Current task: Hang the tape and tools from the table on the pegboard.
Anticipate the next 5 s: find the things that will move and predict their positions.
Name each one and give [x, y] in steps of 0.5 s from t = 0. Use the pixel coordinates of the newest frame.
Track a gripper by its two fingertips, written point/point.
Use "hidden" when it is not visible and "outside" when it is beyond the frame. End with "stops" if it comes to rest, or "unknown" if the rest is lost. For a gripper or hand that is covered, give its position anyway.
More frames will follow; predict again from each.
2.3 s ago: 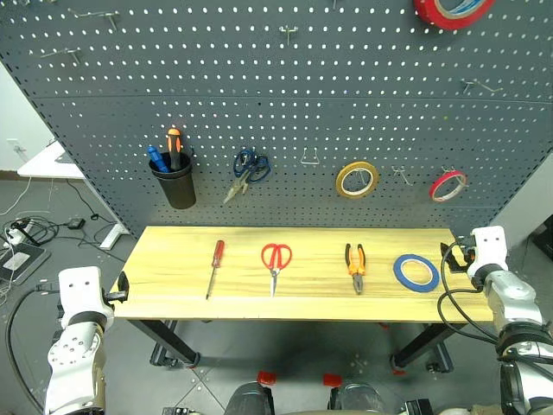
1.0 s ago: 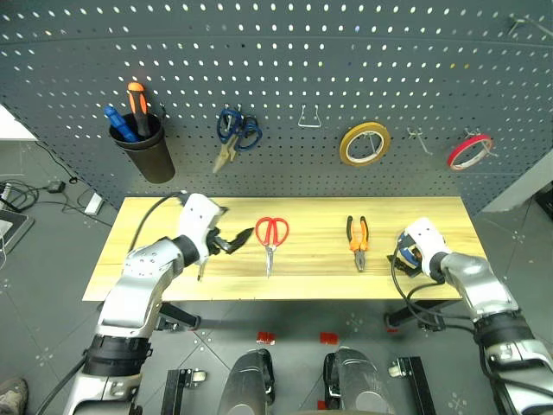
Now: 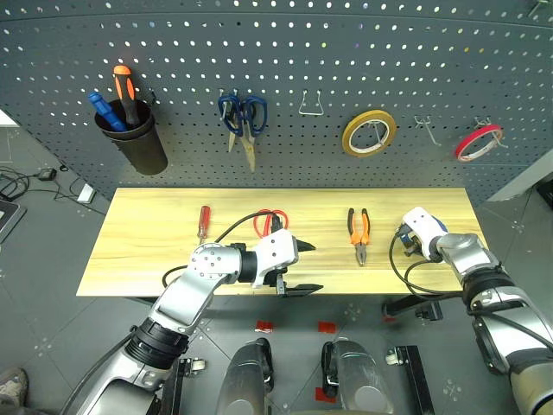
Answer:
blue tape roll: [426, 237] [435, 184] [436, 145] [424, 143] [421, 141] [419, 135] [416, 128] [419, 129] [421, 131] stops
orange and black pliers: [359, 236] [360, 235] [358, 234] [356, 234] [357, 230] [352, 225] [346, 220] [325, 131] [304, 48] [299, 40] [305, 58]
red-handled scissors: [270, 233] [271, 233] [269, 233] [267, 233] [268, 230] [264, 228] stops
red-handled screwdriver: [201, 236] [202, 236] [199, 236] [197, 237] [198, 234] [193, 234] stops
left gripper: [316, 248]/[324, 286] [331, 200]/[349, 239] [341, 168]/[364, 207] [325, 188]/[343, 226] [288, 233]/[297, 271] [276, 250]/[282, 289] [273, 244]/[283, 282] [238, 210]/[263, 238] [224, 167]/[258, 189] [235, 152]/[270, 173] [233, 171]/[269, 188]
right gripper: [408, 252]/[416, 248] [410, 207]/[419, 202] [407, 167]/[416, 162] [397, 179]/[423, 166] [362, 216]/[397, 206] [341, 228]/[362, 225] [340, 225]/[352, 223] [320, 147]/[331, 145] [298, 73]/[310, 69] [290, 68]/[305, 64] [294, 101]/[322, 95]

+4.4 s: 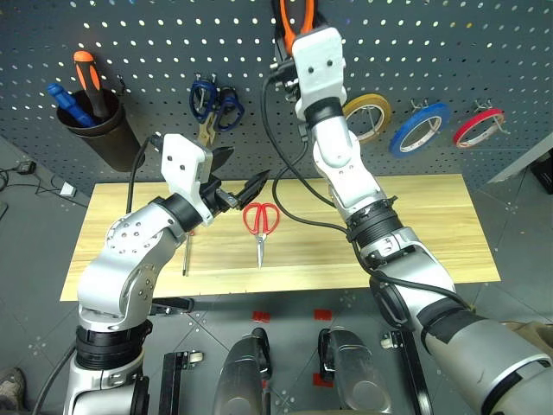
orange and black pliers: [298, 36] [304, 54] [310, 72] [313, 80] [315, 80] [316, 80] [315, 80] [312, 80] [309, 80] [305, 80] [300, 80]
red-handled scissors: [261, 227] [263, 227] [265, 227] [267, 226] [267, 226] [268, 226] [263, 220] [232, 177] [219, 141] [223, 125] [215, 124]
red-handled screwdriver: [188, 237] [191, 235] [194, 233] [196, 232] [197, 231] [197, 230] [197, 230] [194, 232] [192, 233] stops
left gripper: [235, 148]/[270, 169] [234, 167]/[269, 185] [232, 186]/[268, 200] [237, 217]/[270, 226] [247, 229]/[270, 235] [257, 241]/[270, 244] [256, 240]/[261, 242] [220, 203]/[228, 205] [205, 171]/[213, 173] [210, 164]/[230, 171] [181, 212]/[220, 219]
right gripper: [289, 61]/[302, 58] [293, 95]/[318, 89] [297, 128]/[335, 120] [295, 189]/[331, 173] [297, 223]/[326, 201] [300, 258]/[321, 229] [304, 253]/[325, 219] [300, 220]/[328, 178] [295, 192]/[329, 144] [288, 178]/[325, 132] [277, 203]/[308, 167]

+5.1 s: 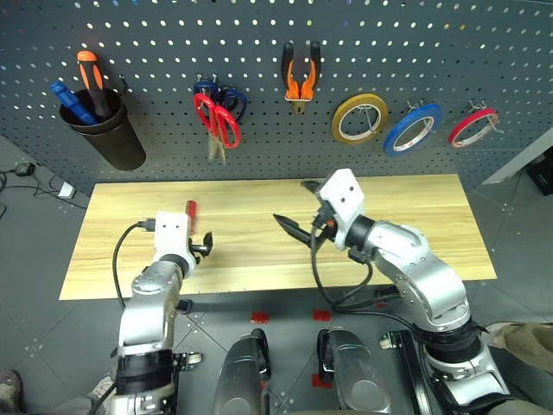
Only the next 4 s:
blue tape roll: [412, 130] [418, 124] [419, 120] [414, 125] [411, 137] [405, 143] [394, 141] [387, 142] [381, 144]
orange and black pliers: [300, 80] [300, 70] [298, 65] [297, 71] [302, 86] [301, 95] [290, 96] [283, 99] [279, 101]
red-handled scissors: [216, 124] [210, 117] [204, 113] [208, 118] [220, 126] [220, 132] [209, 136] [206, 138] [206, 140]
red-handled screwdriver: [188, 234] [185, 230] [182, 232] [169, 214] [96, 132] [35, 57] [74, 68] [99, 99] [107, 115]
left gripper: [170, 230]/[210, 232] [176, 222]/[198, 223] [180, 221]/[191, 222] [169, 201]/[181, 205] [90, 102]/[100, 106] [21, 10]/[30, 7] [51, 32]/[78, 34] [77, 75]/[133, 78] [121, 149]/[175, 149]
right gripper: [273, 214]/[302, 182] [255, 220]/[285, 188] [240, 224]/[268, 189] [242, 222]/[266, 178] [255, 195]/[282, 157] [245, 167]/[278, 139] [231, 171]/[265, 138] [234, 176]/[267, 142] [252, 184]/[284, 151]

